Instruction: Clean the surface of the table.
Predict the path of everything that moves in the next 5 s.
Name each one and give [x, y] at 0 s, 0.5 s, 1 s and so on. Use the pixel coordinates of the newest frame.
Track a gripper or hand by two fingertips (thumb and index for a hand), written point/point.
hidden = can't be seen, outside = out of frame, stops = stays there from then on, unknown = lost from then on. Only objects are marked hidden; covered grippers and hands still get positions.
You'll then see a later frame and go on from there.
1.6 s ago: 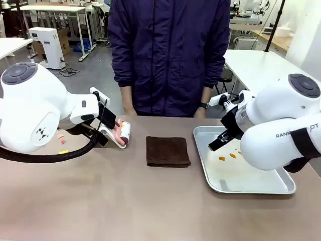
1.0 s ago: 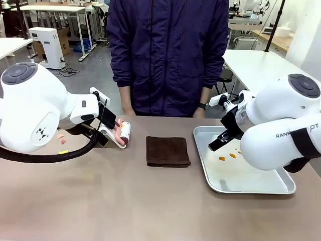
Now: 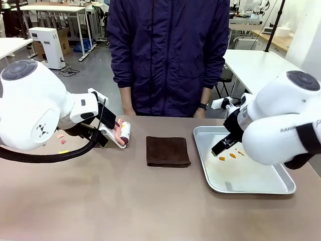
robot's left gripper: [104, 147]/[86, 137] [112, 138]/[91, 140] [32, 92]/[20, 108] outside outside outside [61, 86]/[46, 103] [96, 100]/[77, 111] [103, 111]/[85, 121] stops
robot's right gripper: [231, 144]/[214, 153] [249, 143]/[231, 137] [299, 117]/[292, 96] outside outside outside [283, 123]/[268, 111] [225, 135]/[206, 133] [198, 151]/[178, 142] [195, 160]/[174, 152] [196, 158]/[175, 152]

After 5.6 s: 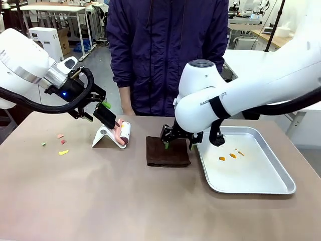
pink lint roller with black handle: [115, 125] [115, 125] [115, 124] [116, 124] [117, 124] [107, 117] [94, 109] [82, 101] [42, 91] [19, 95] [16, 97]
brown cloth: [168, 152] [168, 152] [167, 152] [167, 152] [167, 152] [177, 147] [189, 142] [201, 136] [247, 117] [301, 110] [313, 112]
robot's left gripper: [110, 108]/[94, 120] [112, 110]/[96, 122] [114, 111]/[100, 121] [113, 114]/[104, 120] [111, 116]/[107, 119] [110, 114]/[107, 117] [102, 101]/[99, 105] [69, 92]/[68, 97] [18, 82]/[19, 88] outside outside
robot's right gripper: [188, 149]/[167, 147] [188, 149]/[167, 147] [185, 152]/[170, 150] [179, 152]/[173, 151] [176, 151]/[173, 151] [176, 150]/[173, 150] [170, 132]/[168, 130] [191, 120]/[191, 118] [251, 103]/[252, 100] [317, 96]/[320, 93] outside

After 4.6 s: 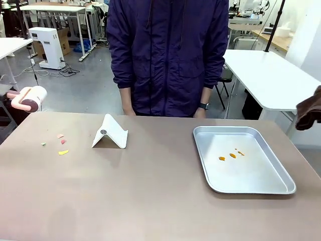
brown cloth: [312, 109] [314, 112] [315, 115] [316, 116] [316, 116] [315, 116] [299, 121] [265, 135] [258, 147] [252, 154] [243, 154]
human hand on the left: [136, 120]/[132, 127] [136, 120]/[132, 127] [136, 120]/[131, 127] [136, 121]/[132, 127] [136, 121]/[132, 127] [136, 121]/[132, 128] [136, 121]/[132, 128] [135, 121]/[131, 128] [133, 121]/[129, 127] [131, 120]/[126, 127] [125, 123]/[121, 130]
human hand on the right: [194, 120]/[197, 128] [193, 120]/[197, 127] [193, 120]/[197, 127] [197, 113]/[205, 122] [205, 101]/[219, 113] [205, 99]/[222, 112] [204, 99]/[222, 112] [203, 99]/[221, 112] [201, 99]/[219, 112] [199, 100]/[216, 113] [192, 98]/[193, 100]
robot's right gripper: outside outside outside outside outside outside [311, 104]/[314, 102] [270, 125]/[270, 124] [262, 138]/[261, 137] [249, 150]/[248, 149] [235, 150]/[234, 149]

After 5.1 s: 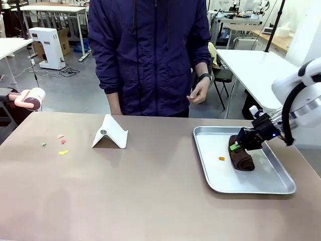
pink lint roller with black handle: [15, 97] [15, 97] [15, 97] [15, 97] [15, 97] [15, 97] [15, 97] [15, 97] [15, 97] [15, 97] [17, 107]
brown cloth: [241, 154] [240, 156] [239, 159] [237, 157] [236, 137] [260, 128] [298, 132] [299, 135] stops
human hand on the left: [124, 124]/[120, 131] [125, 124]/[121, 131] [127, 125]/[123, 131] [129, 124]/[125, 131] [138, 121]/[134, 127] [141, 119]/[137, 126] [141, 119]/[137, 126] [141, 119]/[137, 126] [141, 118]/[137, 125] [139, 118]/[135, 125] [137, 117]/[132, 124]
human hand on the right: [191, 98]/[188, 97] [192, 105]/[192, 107] [194, 113]/[196, 116] [196, 119]/[200, 124] [199, 119]/[202, 126] stops
robot's right gripper: [232, 151]/[231, 150] [213, 156]/[212, 155] [219, 167]/[218, 167] [236, 155]/[235, 155] [241, 133]/[240, 132] [260, 111]/[261, 108] [307, 121]/[308, 118] stops

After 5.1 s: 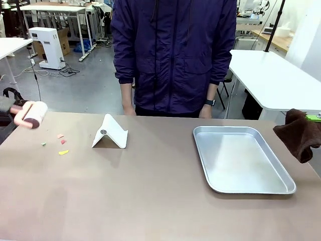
pink lint roller with black handle: [18, 110] [13, 132] [13, 135] [15, 138] [29, 136] [47, 133] [52, 126] [53, 117] [31, 104] [10, 119] [4, 126]
green paper scrap: [44, 144] [44, 144] [44, 144] [44, 144] hidden hidden hidden [71, 119] [49, 109] [16, 122] [6, 127]
red paper scrap: [63, 142] [63, 142] [63, 142] [63, 142] hidden hidden hidden [69, 114] [48, 103] [14, 115] [4, 120]
peach paper scrap: [60, 136] [60, 136] [60, 136] [60, 136] hidden hidden hidden [72, 111] [53, 99] [19, 111] [9, 116]
robot's left gripper: outside outside outside [1, 132]/outside [10, 131]/[7, 135] [33, 128]/[30, 131] [53, 125]/[50, 128] [53, 121]/[50, 124] [6, 101]/[6, 106] outside outside

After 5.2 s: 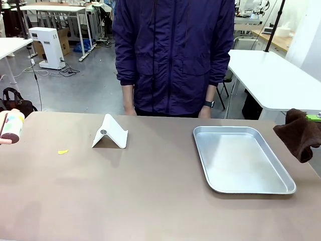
pink lint roller with black handle: [5, 127] [17, 138] [26, 144] [36, 144] [52, 142] [59, 138] [39, 130] [13, 122] stops
yellow paper scrap: [63, 152] [63, 152] [63, 152] [63, 152] hidden [75, 140] [51, 131] [21, 119] [24, 120] stops
green paper scrap: [8, 127] [30, 141] [47, 149] [52, 150] hidden [80, 141] [62, 132] [39, 121] [42, 122] stops
red paper scrap: [6, 120] [28, 135] [45, 143] [51, 143] hidden hidden hidden hidden hidden hidden hidden
peach paper scrap: [11, 116] [32, 131] [48, 139] [54, 139] hidden hidden hidden hidden hidden hidden hidden
robot's left gripper: outside [4, 136]/[1, 140] [11, 140]/[8, 144] [22, 141]/[19, 145] [42, 139]/[39, 142] [50, 135]/[47, 139] [24, 110]/[23, 114] outside outside stops

